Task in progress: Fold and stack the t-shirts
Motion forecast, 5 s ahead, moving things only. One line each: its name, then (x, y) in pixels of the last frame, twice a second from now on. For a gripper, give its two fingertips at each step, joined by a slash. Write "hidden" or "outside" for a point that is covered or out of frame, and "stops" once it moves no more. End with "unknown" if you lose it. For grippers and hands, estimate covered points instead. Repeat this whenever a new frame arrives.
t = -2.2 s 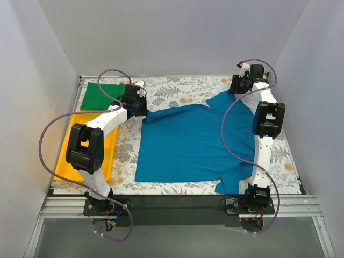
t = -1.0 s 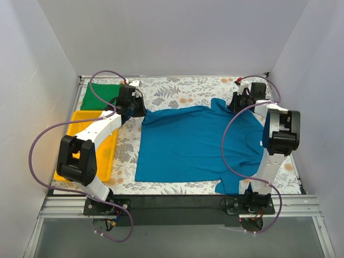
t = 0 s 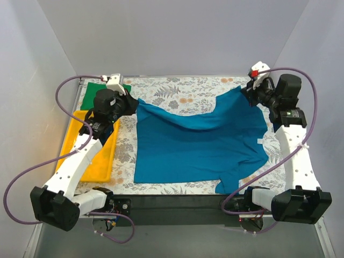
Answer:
teal t-shirt: (201, 143) (198, 112) (207, 123) (195, 147) (184, 156) (182, 147) (203, 91) (197, 111) (189, 135) (185, 144) (184, 131)
robot's left gripper: (137, 101)/(138, 101) (118, 69)/(119, 70) (68, 62)/(69, 63) (124, 73)/(125, 73) (144, 99)/(145, 99) (138, 86)/(140, 86) (100, 48)/(101, 48) (70, 49)/(71, 49) (136, 95)/(137, 95) (142, 93)/(143, 93) (139, 89)/(140, 88)
robot's right gripper: (241, 89)/(241, 89) (280, 50)/(280, 50) outside (271, 60)/(271, 60) (243, 101)/(243, 101) (234, 97)/(234, 97) (304, 45)/(304, 45) (329, 41)/(329, 41) (250, 94)/(250, 94) (243, 98)/(243, 98) (232, 94)/(232, 94)

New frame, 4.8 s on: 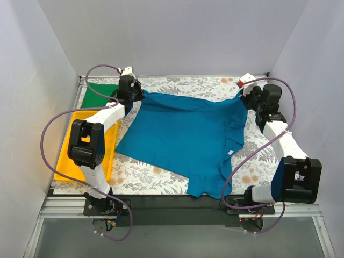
teal t-shirt: (186, 140) (182, 121) (197, 119) (181, 150) (180, 163) (184, 153) (183, 147) (183, 147) (184, 147) (183, 142) (203, 101)
robot's left gripper: (142, 92)/(143, 92) (124, 67)/(125, 67) (48, 33)/(49, 33) (124, 60)/(125, 60) (149, 95)/(150, 95) (144, 89)/(145, 89) (139, 85)/(139, 84) (139, 89)/(140, 89) (140, 87)/(141, 86) (140, 81)/(141, 80) (66, 37)/(68, 38)
robot's right gripper: (243, 94)/(243, 94) (236, 72)/(236, 72) outside (258, 69)/(258, 69) (244, 112)/(244, 112) (246, 98)/(246, 98) (234, 91)/(234, 91) (200, 95)/(200, 95) (250, 99)/(250, 99) (231, 92)/(231, 92) outside

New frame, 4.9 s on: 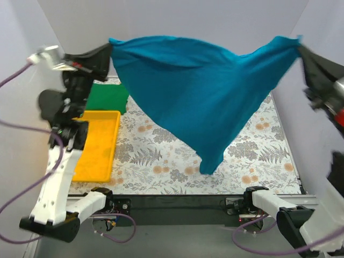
teal t-shirt: (200, 89) (210, 130) (197, 153) (191, 152) (189, 147) (189, 139) (189, 134) (189, 132) (189, 134) (188, 136) (188, 138)
robot's left gripper: (109, 43)/(110, 43) (71, 39)/(72, 40) (143, 89)/(144, 89) (148, 96)/(149, 96) (148, 83)/(149, 83) (144, 84)/(145, 84) (142, 81)/(142, 80) (144, 80)/(145, 79) (142, 87)/(143, 86) (138, 84)/(138, 83) (138, 88)/(138, 88)
robot's right gripper: (299, 41)/(299, 41) outside (252, 94)/(252, 94) (248, 105)/(248, 105) (249, 87)/(249, 87) (244, 78)/(244, 78) (239, 77)/(239, 77) (238, 79)/(238, 79) (237, 87)/(237, 87) (240, 92)/(240, 92) (242, 98)/(242, 98)

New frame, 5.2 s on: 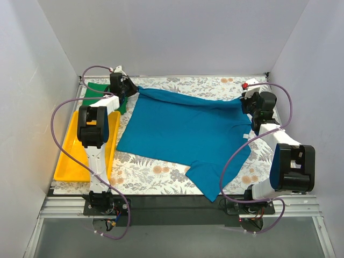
robot's left gripper: (137, 89)/(138, 88) (136, 88)/(137, 88) (135, 90)/(135, 90) (134, 92)/(135, 91) (134, 92)/(135, 92) (134, 93)/(135, 93) (128, 96)/(135, 93) (117, 86)/(127, 83) (113, 100)/(124, 97) (116, 109)/(126, 106) (117, 114)/(127, 111)
robot's right gripper: (243, 100)/(243, 100) (243, 103)/(243, 103) (243, 105)/(243, 105) (242, 108)/(242, 108) (241, 110)/(241, 110) (240, 112)/(240, 112) (240, 116)/(240, 116) (236, 122)/(236, 122) (233, 127)/(233, 127) (229, 132)/(229, 132) (227, 136)/(228, 135)

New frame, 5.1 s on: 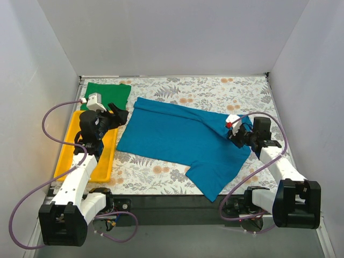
robot's left gripper: (117, 114)/(127, 111) (116, 118)/(127, 115) (118, 120)/(129, 118) (118, 121)/(129, 119) (118, 121)/(129, 119) (119, 121)/(130, 119) (119, 121)/(130, 119) (119, 121)/(130, 119) (119, 121)/(130, 119) (119, 121)/(130, 119) (123, 122)/(133, 119)
robot's right gripper: (227, 137)/(228, 136) (223, 126)/(231, 119) (217, 124)/(223, 121) (217, 125)/(222, 123) (218, 125)/(220, 124) (217, 125)/(218, 125) (219, 125)/(219, 125) (218, 128)/(218, 128) (215, 133)/(215, 133) (212, 139)/(212, 139) (214, 135)/(216, 132)

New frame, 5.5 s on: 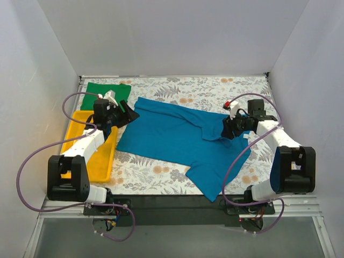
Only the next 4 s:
robot's left gripper: (131, 119)/(139, 115) (129, 124)/(138, 121) (129, 126)/(138, 122) (129, 126)/(138, 122) (129, 126)/(138, 122) (132, 108)/(139, 103) (134, 102)/(140, 98) (133, 103)/(138, 101) (136, 102)/(138, 101)
robot's right gripper: (221, 135)/(226, 130) (225, 141)/(230, 135) (227, 140)/(227, 140) (220, 148)/(220, 148) (218, 150)/(220, 145) (223, 133)/(227, 130) stops

